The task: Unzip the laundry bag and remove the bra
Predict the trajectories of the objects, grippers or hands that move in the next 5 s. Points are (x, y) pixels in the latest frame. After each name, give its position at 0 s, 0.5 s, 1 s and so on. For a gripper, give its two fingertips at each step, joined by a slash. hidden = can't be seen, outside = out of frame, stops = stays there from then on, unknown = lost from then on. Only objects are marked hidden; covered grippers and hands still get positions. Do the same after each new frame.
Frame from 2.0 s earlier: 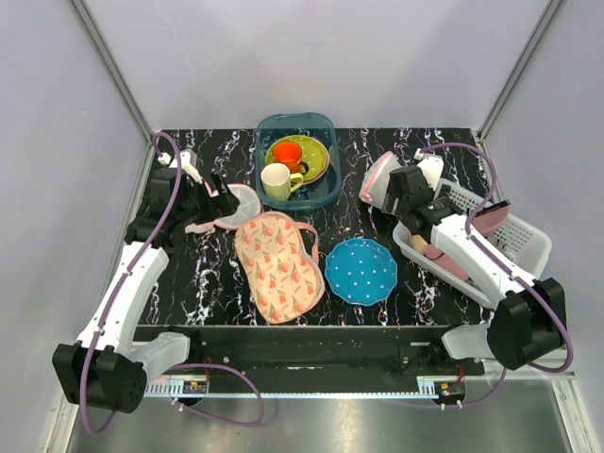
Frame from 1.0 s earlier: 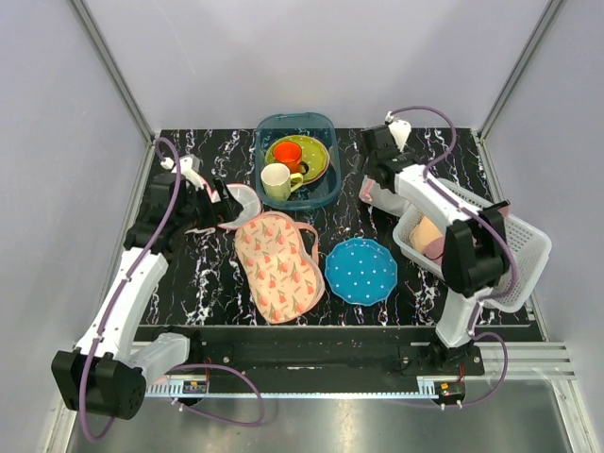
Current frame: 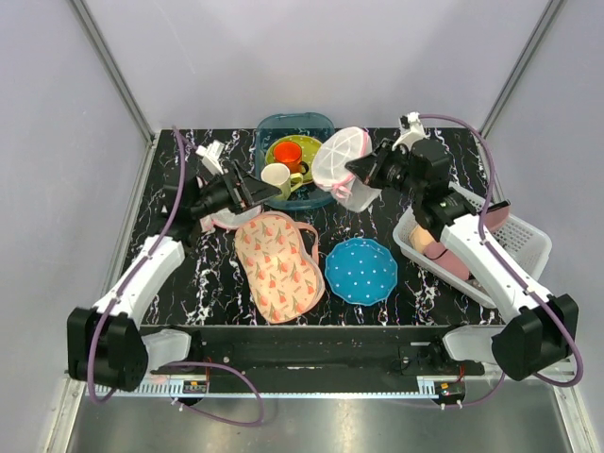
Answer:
white mesh laundry bag with pink zipper: (345, 169) (338, 177) (313, 198) (305, 199) (299, 199) (298, 199) (300, 198) (300, 197) (302, 190) (307, 195) (310, 192)
robot's left gripper: (269, 198)/(281, 190) (307, 198)/(313, 185) (313, 185)/(313, 185) (307, 186)/(307, 186) (305, 188)/(305, 188) (305, 188)/(305, 188) (305, 188)/(305, 188) (306, 188)/(306, 188) (308, 185)/(308, 185) stops
robot's right gripper: (349, 165)/(349, 165) (340, 174)/(340, 174) (348, 183)/(371, 187) (333, 194)/(346, 193) (315, 207)/(326, 207) (321, 206)/(324, 206) (334, 200)/(342, 200) (320, 205)/(332, 203) (321, 202)/(321, 202) (358, 203)/(358, 203) (350, 197)/(372, 202)

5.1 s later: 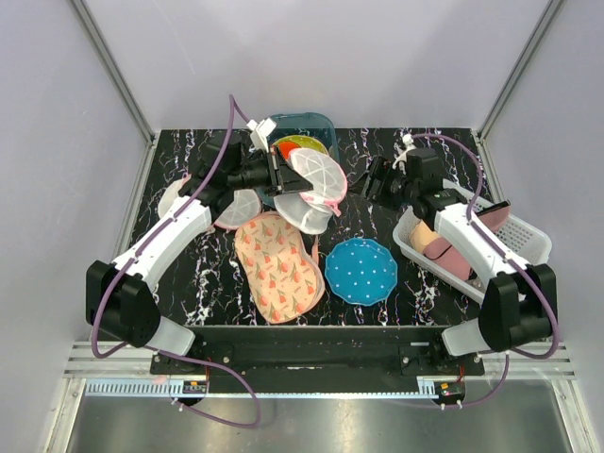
white mesh laundry bag with pink zipper: (311, 191) (311, 190) (313, 193) (316, 196) (331, 204) (350, 213) (357, 216) (353, 216) (346, 215) stops
robot's left gripper: (312, 186)/(312, 186) (314, 186)/(314, 186) (317, 188)/(317, 188) (320, 191)/(320, 191) (315, 192)/(327, 188) (316, 219)/(335, 208) (329, 221)/(346, 203) (337, 207)/(337, 207) stops
robot's right gripper: (348, 190)/(369, 198) (340, 189)/(357, 200) (363, 180)/(378, 192) (350, 186)/(358, 197) (355, 193)/(355, 193) (367, 203)/(367, 203) (368, 203)/(368, 203) (368, 203)/(380, 213) (337, 220)/(346, 223) (337, 223)/(347, 225) (344, 217)/(344, 217)

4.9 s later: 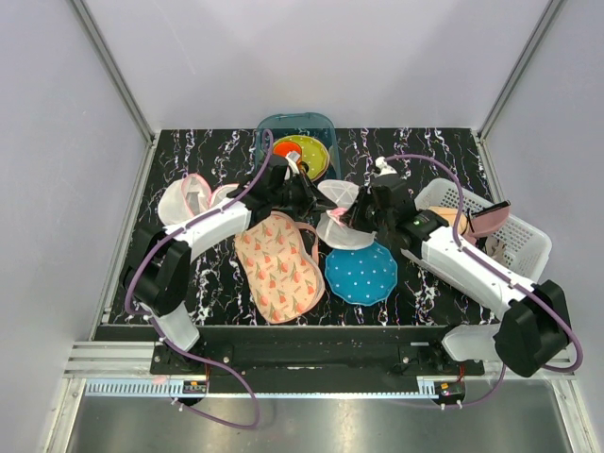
robot's right gripper: (343, 218)/(343, 218) (351, 216)/(358, 217) (337, 212)/(347, 213) (341, 216)/(341, 216) (340, 217)/(351, 218) (337, 231)/(337, 231) (310, 247)/(318, 247) (336, 217)/(345, 218) (334, 229)/(345, 229) (338, 221)/(346, 221) (344, 217)/(344, 217)

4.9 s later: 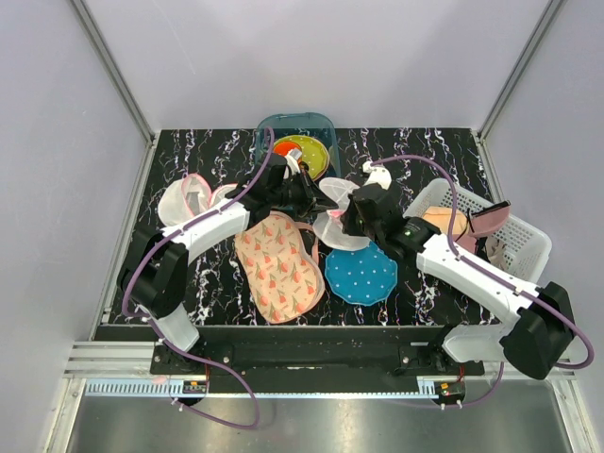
white mesh laundry bag with pink zipper: (343, 214) (343, 214) (343, 214) (343, 214) (343, 214) (343, 214) (346, 215) (353, 208) stops
robot's left gripper: (336, 205)/(336, 205) (336, 205)/(336, 205) (336, 206)/(336, 206) (336, 206)/(336, 206) (336, 206)/(336, 206) (336, 206)/(336, 206) (337, 207)/(337, 207) (345, 185)/(361, 176) (318, 196)/(340, 184) (346, 209)/(347, 208) (345, 182)/(345, 182)
robot's right gripper: (344, 217)/(344, 217) (344, 219)/(355, 219) (339, 217)/(349, 218) (344, 215)/(349, 216) (340, 219)/(350, 220) (346, 219)/(346, 219) (375, 222)/(375, 222) (365, 222)/(365, 222) (359, 219)/(359, 219) (359, 219)/(359, 219) (376, 220)/(376, 220)

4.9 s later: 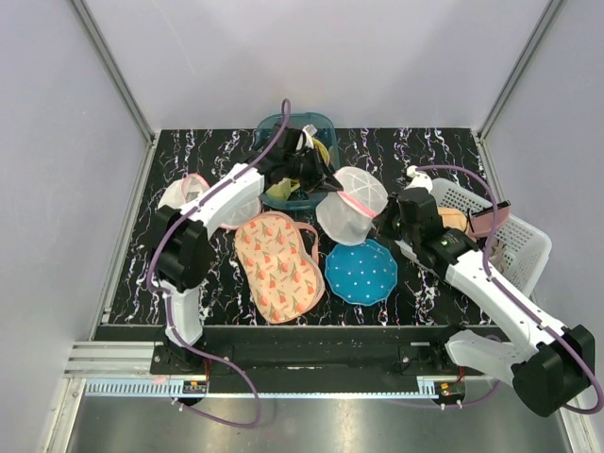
white mesh laundry bag with pink zipper: (351, 205) (364, 207) (362, 207) (364, 207) (365, 207) (364, 207) (358, 205) (362, 207) (362, 208) (363, 206) (374, 196)
robot's left gripper: (341, 187)/(341, 187) (327, 181)/(349, 169) (345, 205)/(367, 194) (355, 203)/(355, 203) (345, 202)/(366, 190) (368, 208)/(368, 208) (354, 184)/(354, 184) (334, 191)/(357, 181) (348, 212)/(372, 202) (359, 205)/(359, 205) (358, 181)/(358, 181)
robot's right gripper: (376, 220)/(376, 220) (373, 221)/(373, 221) (369, 221)/(369, 221) (371, 221)/(371, 221) (375, 225)/(375, 225) (374, 226)/(374, 226) (378, 224)/(378, 224) (369, 223)/(369, 223) (366, 223)/(366, 223) (370, 221)/(370, 221) (389, 218)/(389, 218)

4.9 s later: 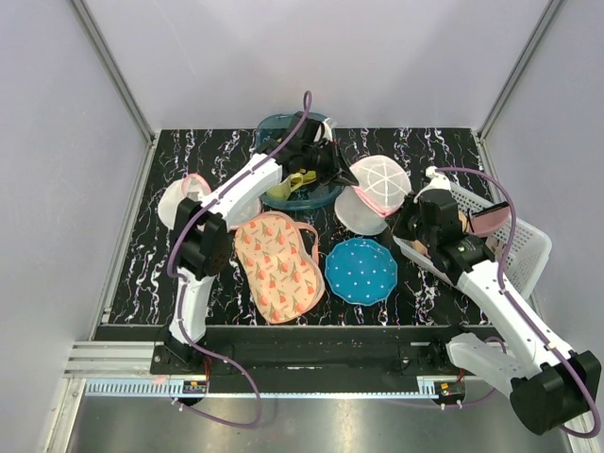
white mesh laundry bag with pink zipper: (373, 194) (382, 210) (382, 210) (378, 210) (371, 208) (352, 199) (347, 205) (349, 208) (349, 208) (350, 206) (346, 204)
robot's left gripper: (356, 181)/(356, 181) (341, 191)/(364, 181) (362, 211)/(385, 201) (377, 210)/(377, 210) (357, 197)/(357, 197) (347, 189)/(347, 189) (342, 201)/(342, 201) (322, 194)/(342, 188) (320, 192)/(339, 185) (338, 174)/(338, 174) (353, 164)/(353, 164)
robot's right gripper: (389, 218)/(389, 218) (382, 224)/(382, 224) (380, 224)/(380, 224) (384, 224)/(384, 224) (401, 220)/(401, 220) (392, 223)/(415, 230) (393, 218)/(417, 224) (392, 216)/(416, 223) (392, 216)/(416, 223) (384, 211)/(409, 217) (340, 200)/(370, 198)

